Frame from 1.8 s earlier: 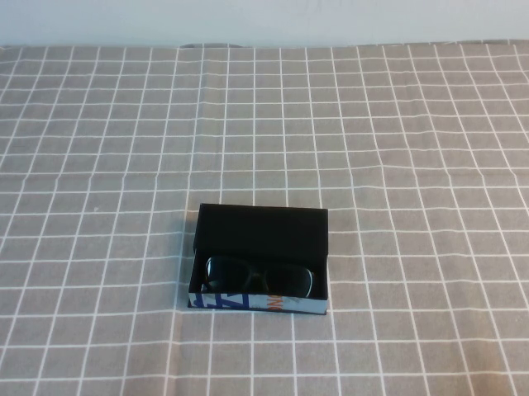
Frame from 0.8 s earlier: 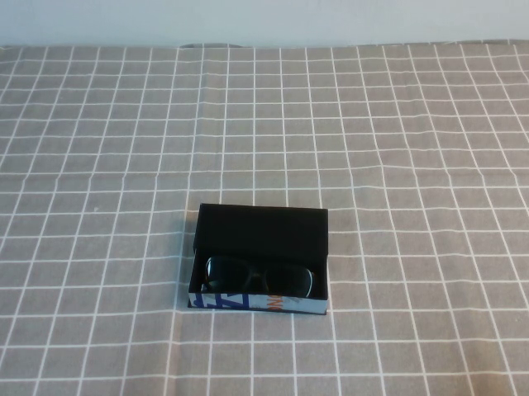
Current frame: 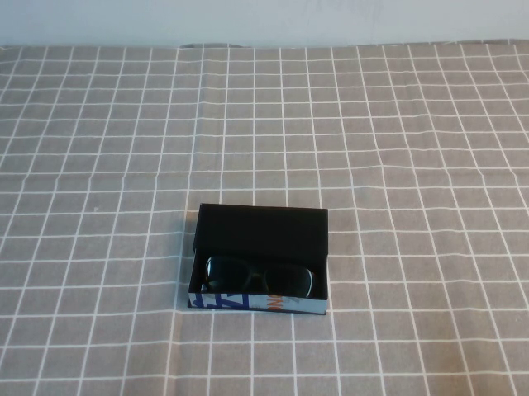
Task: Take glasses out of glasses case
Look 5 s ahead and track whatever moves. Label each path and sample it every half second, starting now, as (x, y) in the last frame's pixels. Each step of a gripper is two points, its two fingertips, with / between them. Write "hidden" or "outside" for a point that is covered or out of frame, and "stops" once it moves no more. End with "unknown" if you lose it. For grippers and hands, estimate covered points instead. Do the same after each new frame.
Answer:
robot's right gripper: outside outside (398, 262)/(398, 262) (276, 277)/(285, 254) (265, 271)/(271, 242) (264, 271)/(270, 242) (262, 272)/(267, 243) (259, 283)/(264, 253) (260, 283)/(264, 254) (261, 280)/(265, 251) (266, 269)/(270, 243)

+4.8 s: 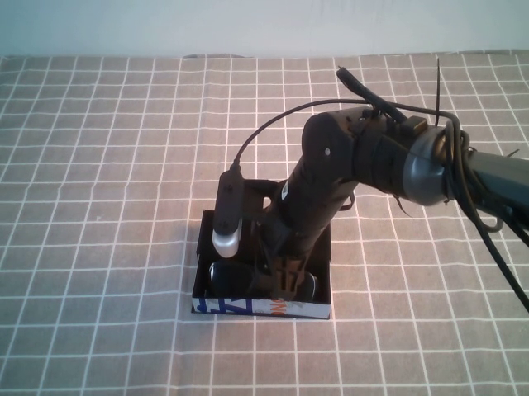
black sunglasses: (263, 282) (263, 282) (263, 282) (263, 282) (263, 282) (264, 278) (287, 242) (386, 251) (427, 282) (422, 285) (422, 285)
robot's right gripper: (265, 273)/(269, 246) (264, 264)/(268, 238) (264, 267)/(268, 242) (262, 275)/(265, 249) (264, 272)/(267, 248) (266, 280)/(269, 260) (267, 237)/(269, 231) (416, 248)/(422, 248) (434, 266)/(444, 267) (441, 257)/(476, 259) (527, 278)/outside

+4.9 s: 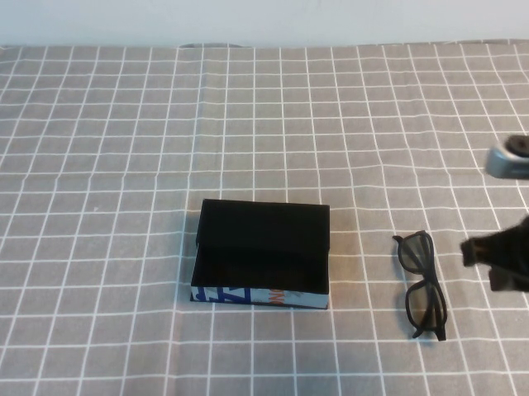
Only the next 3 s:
robot's right gripper: (516, 270)/(518, 270) outside outside outside outside stops

